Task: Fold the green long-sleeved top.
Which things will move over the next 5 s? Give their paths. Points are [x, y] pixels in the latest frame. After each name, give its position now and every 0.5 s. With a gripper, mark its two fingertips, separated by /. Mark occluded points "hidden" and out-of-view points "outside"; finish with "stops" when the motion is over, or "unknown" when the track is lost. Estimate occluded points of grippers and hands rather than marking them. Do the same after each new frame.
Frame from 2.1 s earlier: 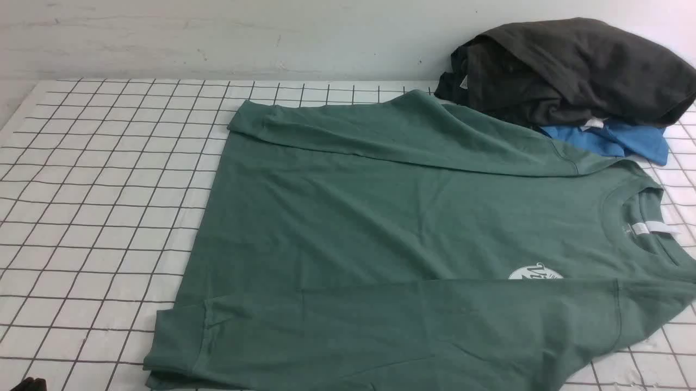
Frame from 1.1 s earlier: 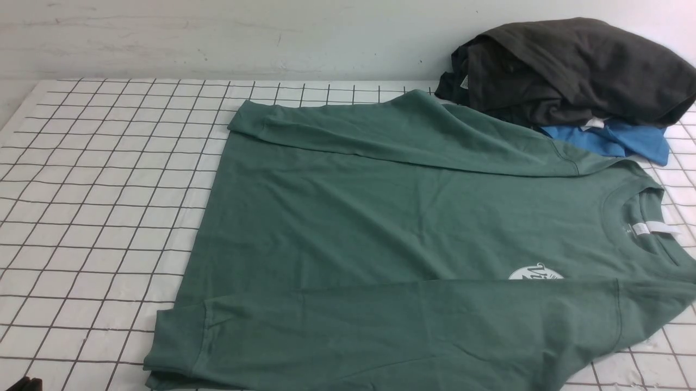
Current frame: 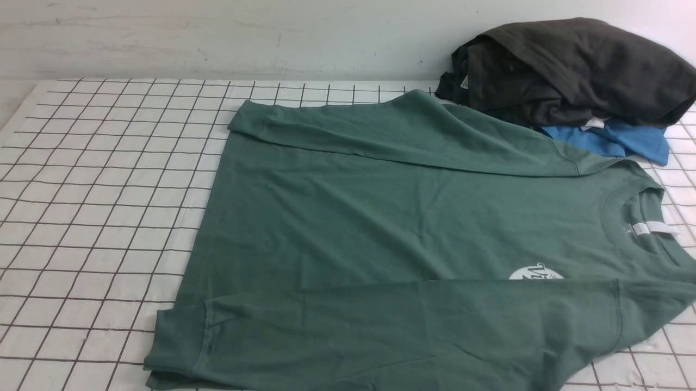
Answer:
robot's left gripper: outside [112, 285]/[115, 285] [152, 324]/[176, 326] [147, 325]/[174, 329] [191, 244]/[192, 244] [222, 60]/[223, 61] [221, 131]/[228, 133] [217, 119]/[246, 122] [230, 115]/[247, 115] [233, 72]/[233, 72] [233, 102]/[234, 102]
robot's right gripper: outside outside [591, 288]/[591, 288] [584, 273]/[584, 273] [582, 273]/[582, 273] [585, 248]/[585, 248] [529, 281]/[529, 281] [464, 363]/[467, 360] [490, 363]/[491, 363] [495, 347]/[496, 347] [534, 294]/[534, 294]

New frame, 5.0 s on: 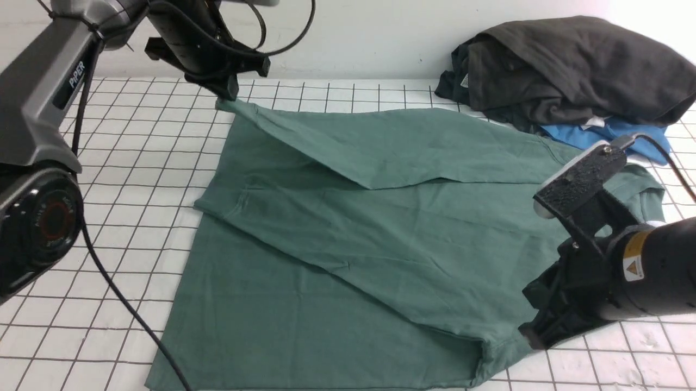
robot's left gripper: [233, 102]/[234, 102] [217, 130]/[218, 130] [175, 201]/[193, 209] [147, 352]/outside [171, 369]/[170, 384] [154, 336]/[154, 336] [135, 334]/[135, 334] [143, 329]/[143, 329] [89, 254]/[89, 254] [150, 270]/[152, 271] [179, 377]/outside
robot's right gripper: [534, 294]/[534, 294] [552, 282]/[552, 282] [553, 288]/[554, 287] [536, 314]/[536, 313] [525, 319]/[525, 318] [539, 313]/[539, 313] [618, 319]/[634, 292] [646, 337]/[656, 316] [687, 255]/[687, 254] [651, 245]/[651, 245] [632, 242]/[632, 242]

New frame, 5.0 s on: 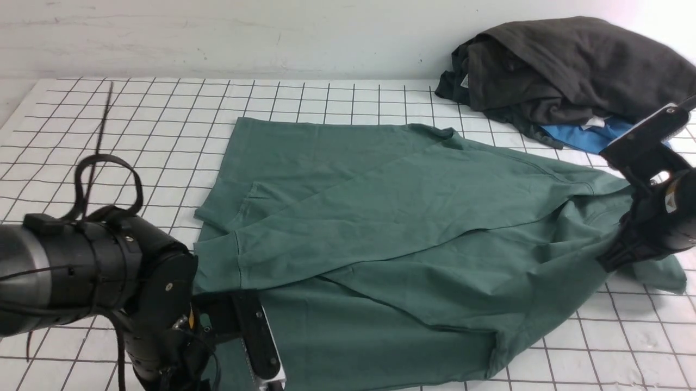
green long-sleeved top: [393, 252] [398, 249] [401, 195] [415, 172] [417, 172] [418, 172] [418, 171] [409, 175] [391, 181] [403, 182] [470, 182]
robot's left gripper: [179, 377]/outside [191, 357]/[191, 357] [181, 138]/[181, 138] [212, 67]/[212, 67] [181, 67]/[216, 71] [271, 165]/[271, 165] [257, 164]/[257, 164] [238, 198]/[238, 198] [156, 138]/[156, 138] [183, 104]/[183, 104] [126, 85]/[126, 85]
robot's right gripper: [632, 242]/[632, 242] [633, 245]/[633, 245] [629, 179]/[629, 179] [574, 128]/[574, 128] [538, 99]/[561, 93] [424, 143]/[424, 143] [501, 127]/[502, 127] [648, 163]/[649, 163] [606, 196]/[639, 201] [615, 204]/[624, 206] outside

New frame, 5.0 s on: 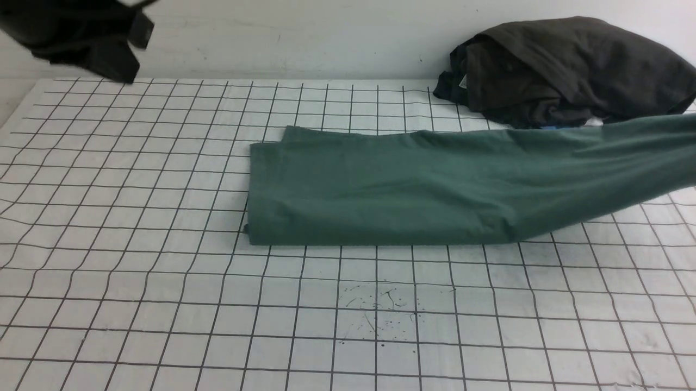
green long-sleeved top: [470, 182] [448, 189] [400, 198] stops
robot's left gripper: [126, 85]/[126, 85] [57, 240]/[57, 240] [67, 322]/[67, 322] [74, 284]/[74, 284] [103, 278]/[103, 278] [20, 296]/[20, 296] [10, 288]/[10, 288] stops
robot's right gripper: outside [550, 81]/[554, 80] [316, 158]/[324, 155] [317, 145]/[332, 139] [267, 161]/[268, 161] [524, 36]/[524, 36] outside outside outside outside outside

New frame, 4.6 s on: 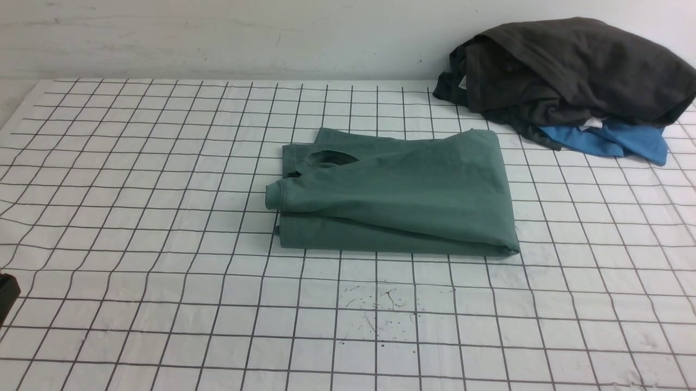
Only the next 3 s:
robot's left gripper: [10, 288]/[10, 288] [10, 288]/[10, 288] [27, 353]/[27, 353] outside stops

